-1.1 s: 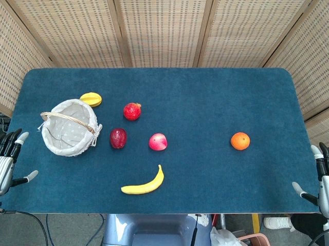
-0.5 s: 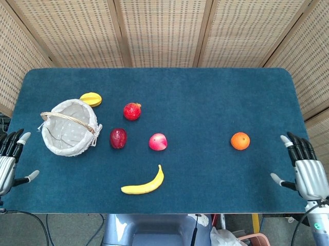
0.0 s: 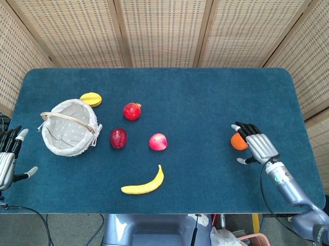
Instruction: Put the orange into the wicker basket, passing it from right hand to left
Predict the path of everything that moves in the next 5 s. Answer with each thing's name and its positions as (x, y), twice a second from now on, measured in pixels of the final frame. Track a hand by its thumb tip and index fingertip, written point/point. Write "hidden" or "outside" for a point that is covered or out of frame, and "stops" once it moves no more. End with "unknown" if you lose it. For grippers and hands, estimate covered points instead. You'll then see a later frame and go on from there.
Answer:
orange: (240, 141) (240, 141) (232, 143) (195, 152) (162, 158) hidden hidden hidden (144, 168) stops
left robot hand: (36, 168)/(28, 130) (38, 167)/(29, 129) (39, 168)/(30, 130) (40, 169)/(31, 131) (40, 169)/(32, 130) (41, 168)/(34, 130) (41, 169)/(34, 130) (44, 169)/(38, 131) (56, 172)/(55, 136) (91, 174)/(112, 149) (113, 171)/(145, 158)
right robot hand: (238, 159)/(232, 126) (232, 155)/(226, 128) (225, 148)/(222, 136) (190, 160)/(182, 150) (154, 172)/(142, 165) (144, 178)/(132, 171) (144, 179)/(125, 169) (169, 167)/(147, 150) (213, 151)/(200, 126) (268, 158)/(278, 122) (277, 166)/(288, 130)

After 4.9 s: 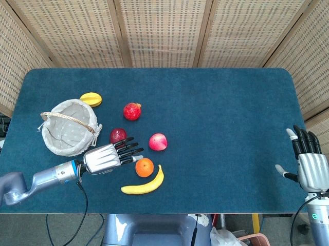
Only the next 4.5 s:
orange: (144, 168) (144, 168) (142, 168) (132, 162) (89, 148) (50, 142) (57, 133) (66, 130) (71, 137) (72, 133)
left robot hand: (111, 171)/(142, 157) (124, 173)/(155, 161) (132, 175)/(156, 165) (124, 170)/(145, 160) (81, 158)/(99, 143) (48, 153)/(57, 132) (49, 146)/(58, 123) (49, 146)/(56, 123) (25, 149)/(13, 113) (33, 175)/(19, 135)
right robot hand: (276, 166)/(287, 130) (280, 166)/(292, 129) (281, 166)/(293, 129) (279, 167)/(291, 130) (274, 169)/(285, 132) (272, 171)/(282, 134) (271, 171)/(281, 134) (270, 171)/(280, 134) (273, 172)/(286, 134) (280, 175)/(294, 137)

